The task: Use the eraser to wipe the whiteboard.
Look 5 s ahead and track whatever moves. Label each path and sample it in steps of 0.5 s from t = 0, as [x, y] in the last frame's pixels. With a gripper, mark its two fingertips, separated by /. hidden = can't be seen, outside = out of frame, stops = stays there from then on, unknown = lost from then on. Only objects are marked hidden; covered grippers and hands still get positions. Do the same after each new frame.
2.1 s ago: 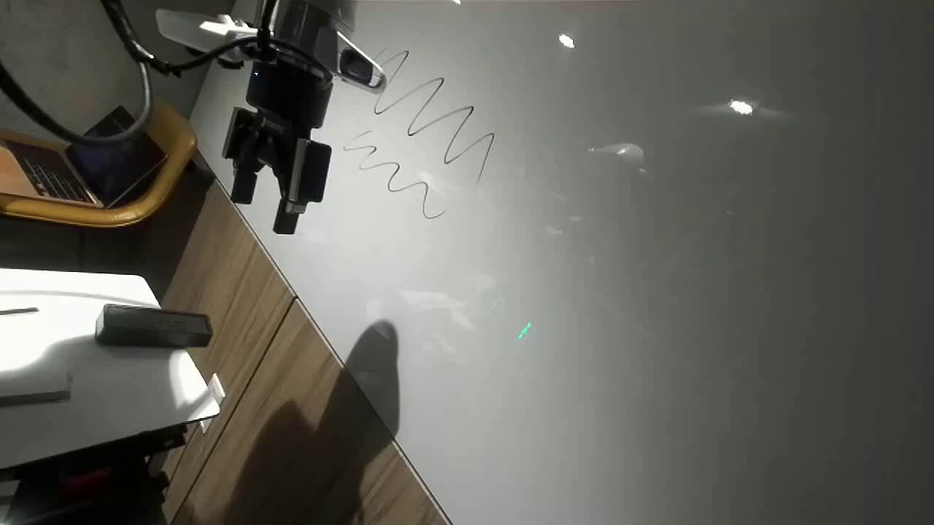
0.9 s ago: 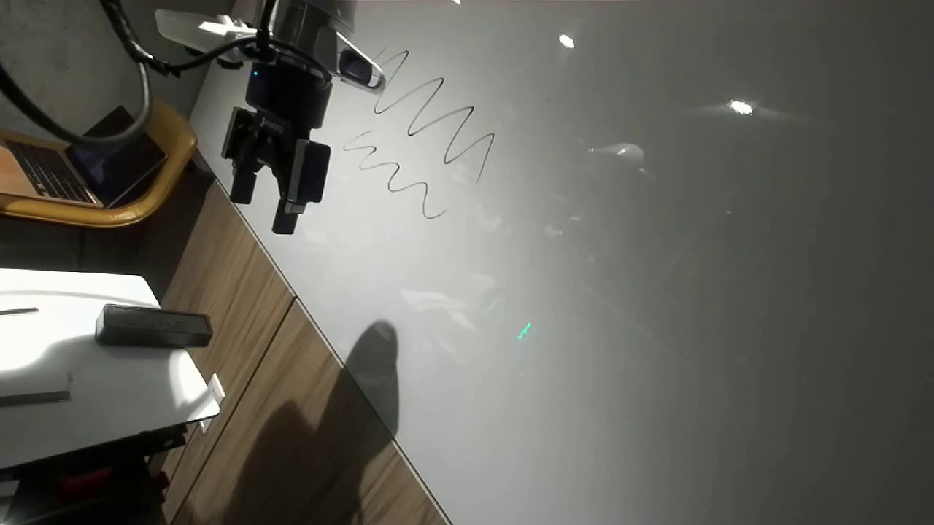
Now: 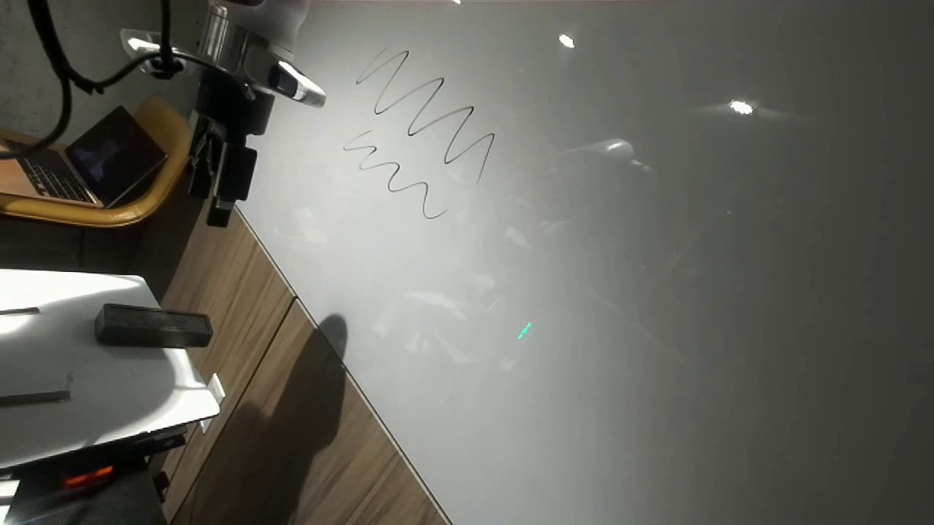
black whiteboard eraser: [153, 327] [153, 327] [153, 327] [153, 327] [153, 327] [171, 303] [230, 238] [303, 131] [346, 74] [348, 44] [351, 66]
gripper: [217, 225]/[199, 199] [194, 270]/[182, 241] [176, 314]/[167, 280] [164, 335]/[149, 299] [160, 339]/[148, 309] [172, 320]/[161, 300] [241, 249]/[227, 234] [313, 132]/[295, 121] [355, 79]/[337, 70] [361, 38]/[342, 33] [358, 80]/[340, 78]

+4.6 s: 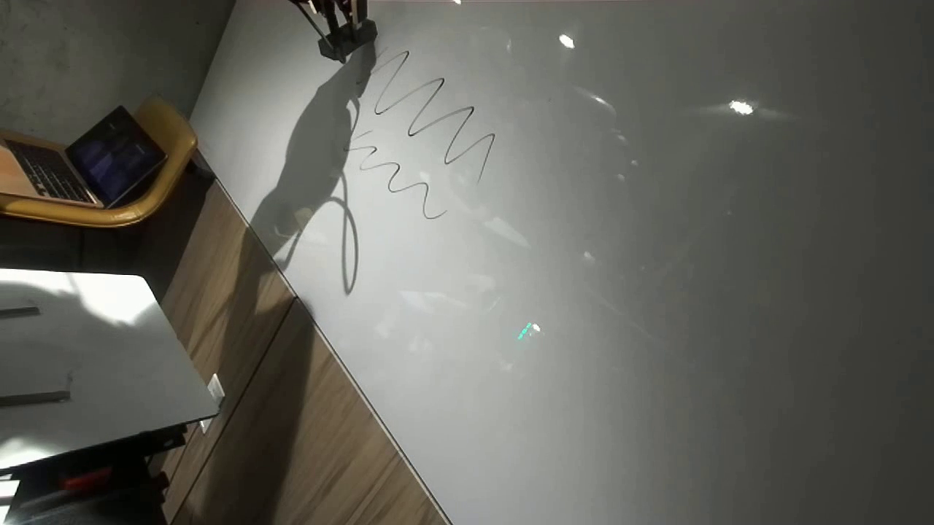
black whiteboard eraser: [347, 39] [352, 73] [368, 85] [392, 84] [404, 78] [395, 67] [381, 62] [367, 56] [375, 65] [404, 85] [475, 133]
gripper: [358, 42]/[339, 37] [359, 87]/[340, 84] [367, 91]/[349, 88] [402, 87]/[384, 85] [416, 85]/[398, 83] [403, 61]/[386, 59] [403, 33]/[387, 28] [375, 46]/[358, 41] [371, 69]/[354, 64] [409, 89]/[391, 86] [473, 127]/[454, 125]

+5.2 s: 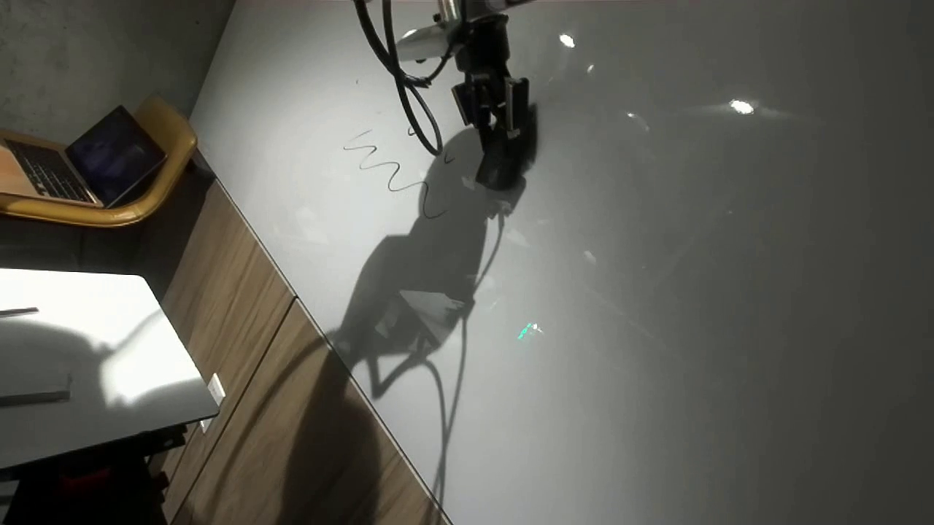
black whiteboard eraser: [505, 153] [543, 187] [450, 118] [445, 113] [464, 124] [488, 144] [485, 152] [475, 155] [405, 116] [353, 90] [352, 96]
gripper: [511, 153]/[490, 150] [548, 194]/[526, 186] [453, 128]/[437, 117] [442, 119]/[426, 108] [471, 134]/[454, 124] [487, 146]/[468, 138] [536, 191]/[512, 182] [495, 172]/[475, 163] [410, 123]/[394, 114] [354, 93]/[338, 83] [366, 106]/[349, 98]

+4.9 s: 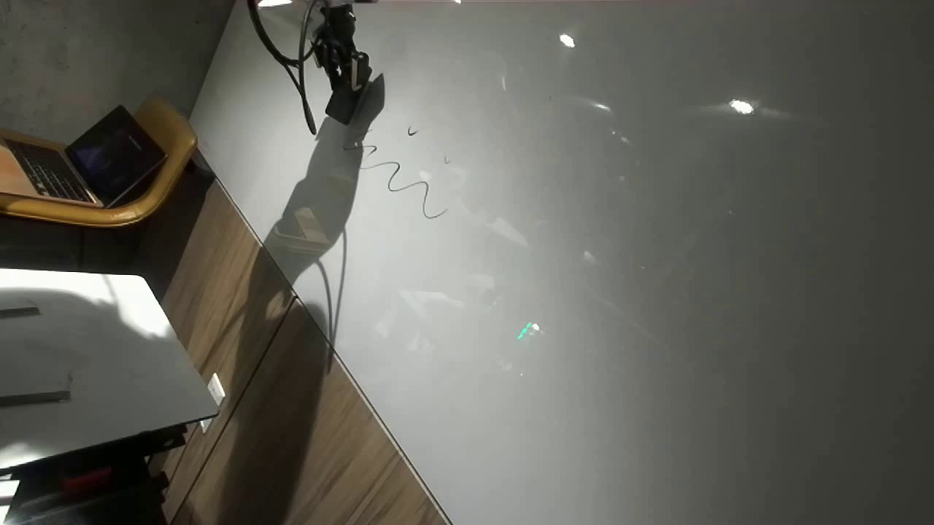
black whiteboard eraser: [347, 93] [366, 104] [418, 144] [472, 185] [480, 216] [425, 197] [411, 192] [396, 189] [395, 189] [424, 212] [432, 218]
gripper: [355, 100]/[339, 91] [373, 111]/[357, 103] [415, 133]/[398, 127] [479, 188]/[459, 182] [494, 228]/[474, 218] [428, 205]/[412, 193] [417, 199]/[402, 188] [398, 195]/[381, 184] [399, 196]/[382, 186] [427, 218]/[408, 208] [450, 233]/[430, 223]

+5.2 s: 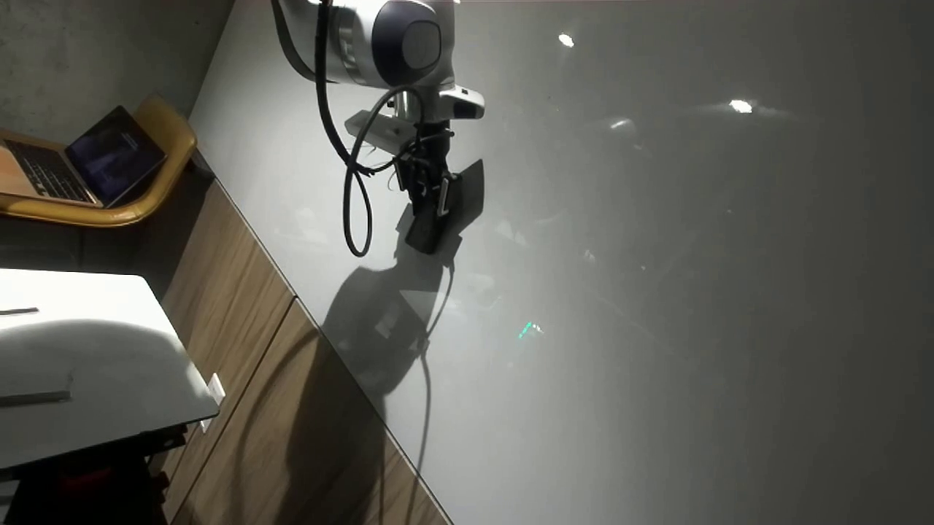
black whiteboard eraser: [433, 219] [368, 164] [318, 123] [325, 128] [349, 147] [396, 181] [406, 205] [318, 235] [224, 274] [171, 286] [118, 297]
gripper: [439, 227]/[421, 217] [371, 166]/[355, 157] [314, 122]/[297, 113] [335, 136]/[318, 127] [353, 151]/[336, 144] [404, 187]/[386, 180] [437, 211]/[417, 203] [325, 232]/[306, 222] [209, 287]/[189, 273] [118, 303]/[100, 285] [109, 307]/[92, 288]

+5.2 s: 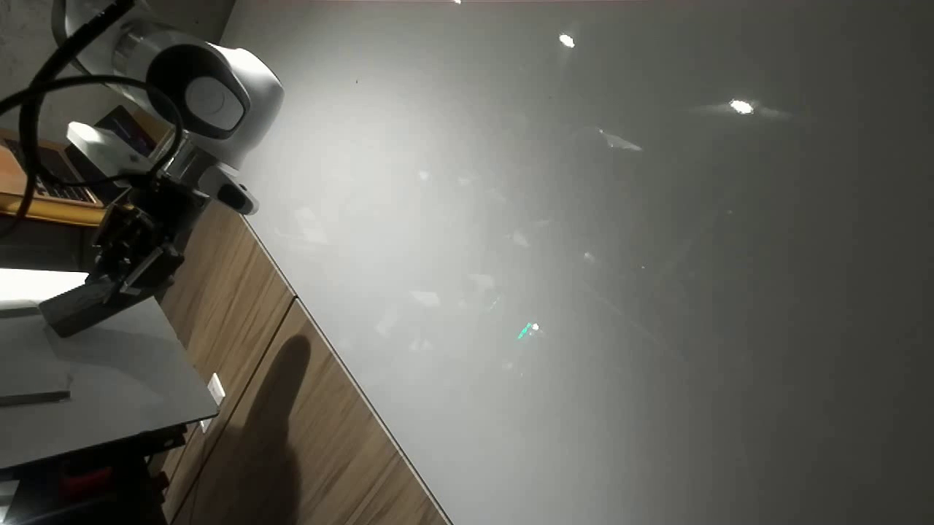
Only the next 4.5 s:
black whiteboard eraser: [96, 302] [109, 304] [110, 305] [111, 305] [112, 306] [115, 304] [138, 305] [167, 320] [163, 332] [159, 336]
gripper: [112, 307]/[95, 288] [138, 304]/[108, 272] [160, 300]/[123, 266] [167, 299]/[119, 266] [158, 306]/[104, 274] [139, 313]/[105, 293] [167, 304]/[138, 286] [197, 331]/[177, 311] [187, 343]/[175, 323] [183, 348]/[169, 320]

